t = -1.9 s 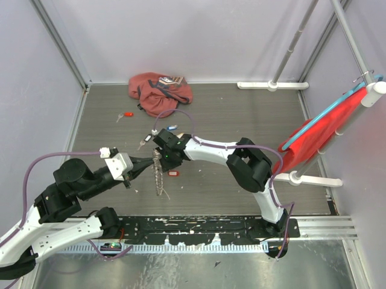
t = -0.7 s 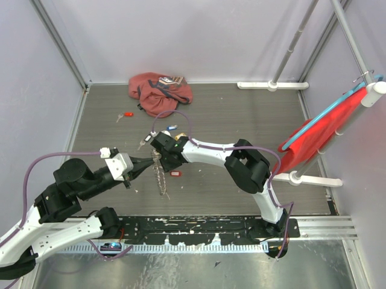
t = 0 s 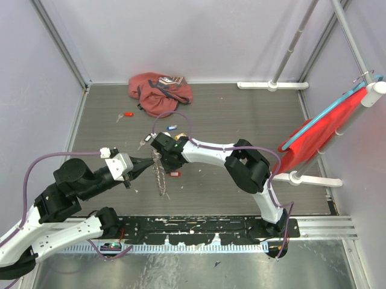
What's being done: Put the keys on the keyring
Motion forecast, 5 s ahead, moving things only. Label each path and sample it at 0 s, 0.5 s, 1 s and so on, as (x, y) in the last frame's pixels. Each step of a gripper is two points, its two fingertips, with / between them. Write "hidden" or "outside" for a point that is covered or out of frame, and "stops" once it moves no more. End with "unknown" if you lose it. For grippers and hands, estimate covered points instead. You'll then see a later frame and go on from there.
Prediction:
large metal keyring with small rings: (159, 173) (159, 173) (161, 172) (161, 172) (161, 172) (161, 172) (160, 173) (159, 173) (160, 172) (165, 171) (174, 169)
key with red and white tag: (172, 173) (171, 174) (174, 173) (175, 172) (175, 173) (176, 173) (176, 173) (175, 174) (174, 173) (180, 163) (196, 158)
robot's left gripper: (154, 160)/(154, 160) (154, 160)/(154, 160) (154, 160)/(154, 160) (154, 160)/(154, 160) (154, 160)/(154, 160) (155, 160)/(155, 160) (155, 160)/(155, 160) (155, 160)/(155, 160) (155, 160)/(155, 160) (159, 159)/(159, 159) (171, 152)/(171, 152)
robot's right gripper: (169, 172)/(172, 170) (171, 171)/(171, 171) (171, 169)/(171, 169) (173, 166)/(173, 166) (173, 168)/(174, 168) (172, 169)/(177, 166) (174, 173)/(182, 170) (174, 171)/(178, 170) (175, 170)/(175, 170) (180, 159)/(180, 159) (198, 151)/(198, 151)

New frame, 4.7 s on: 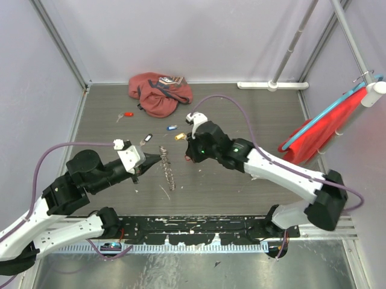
large metal keyring with small rings: (167, 169) (180, 170) (183, 170) (179, 166) (182, 158) (185, 158) (187, 162) (183, 161) (185, 161) (184, 158) (188, 163)
key with red and white tag: (188, 157) (202, 158) (206, 161) (196, 162) (189, 162) (190, 163) (194, 165) (192, 162) (191, 160) (190, 160) (192, 158)
robot's left gripper: (162, 157)/(162, 157) (180, 152)/(180, 152) (176, 158)/(176, 158) (180, 148)/(180, 148) (179, 143)/(179, 143) (180, 154)/(180, 154) (182, 152)/(182, 152) stops
robot's right gripper: (188, 154)/(188, 154) (204, 150)/(204, 150) (208, 155)/(208, 155) (194, 157)/(194, 157) (189, 156)/(189, 156) (186, 156)/(186, 156) (192, 158)/(192, 158) (191, 156)/(191, 156) (190, 154)/(190, 154) (189, 153)/(189, 153) (194, 149)/(194, 149)

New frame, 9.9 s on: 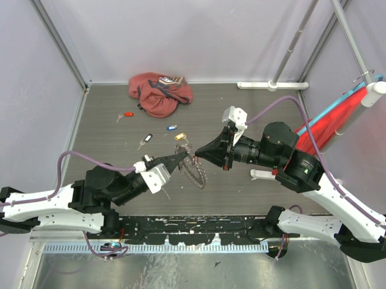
large metal keyring with small rings: (191, 166) (190, 165) (185, 162) (181, 161) (179, 161) (181, 163) stops
key with red and white tag: (196, 158) (196, 158) (194, 157) (188, 155) (182, 154) (184, 152) (186, 150) (186, 152) stops
robot's left gripper: (187, 152)/(187, 152) (187, 153)/(187, 153) (180, 148)/(180, 148) (176, 147)/(176, 147) (177, 148)/(177, 148) stops
robot's right gripper: (196, 151)/(196, 151) (195, 152)/(195, 152) (196, 149)/(196, 149) (184, 145)/(184, 145) (182, 146)/(182, 146) (183, 146)/(183, 146) (187, 143)/(187, 143) stops

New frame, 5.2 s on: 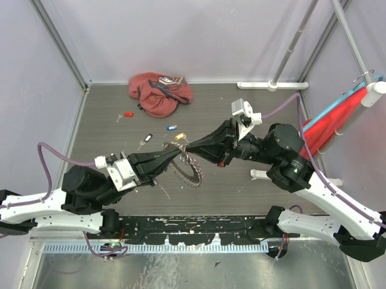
large metal keyring with small rings: (183, 164) (184, 165) (185, 165) (185, 165) (185, 166) (186, 168) (187, 170) (186, 174) (183, 173) (184, 168) (190, 176)
key with red and white tag: (186, 154) (185, 155) (186, 156) (189, 157) (192, 159) (194, 159) (198, 158) (206, 157) (206, 150) (215, 169) (217, 176)
robot's left gripper: (180, 149)/(180, 149) (180, 149)/(180, 149) (181, 150)/(181, 150) (182, 150)/(182, 150) (182, 150)/(182, 150) (182, 150)/(182, 150) (183, 153)/(183, 153) (182, 158)/(182, 158) (179, 157)/(179, 157) (178, 149)/(178, 149) (187, 157)/(187, 157)
robot's right gripper: (187, 145)/(187, 145) (186, 148)/(186, 148) (188, 148)/(188, 148) (192, 149)/(192, 149) (192, 151)/(192, 151) (195, 154)/(195, 154) (197, 148)/(197, 148) (208, 150)/(208, 150) (206, 142)/(206, 142) (214, 167)/(214, 167) (214, 172)/(219, 170)

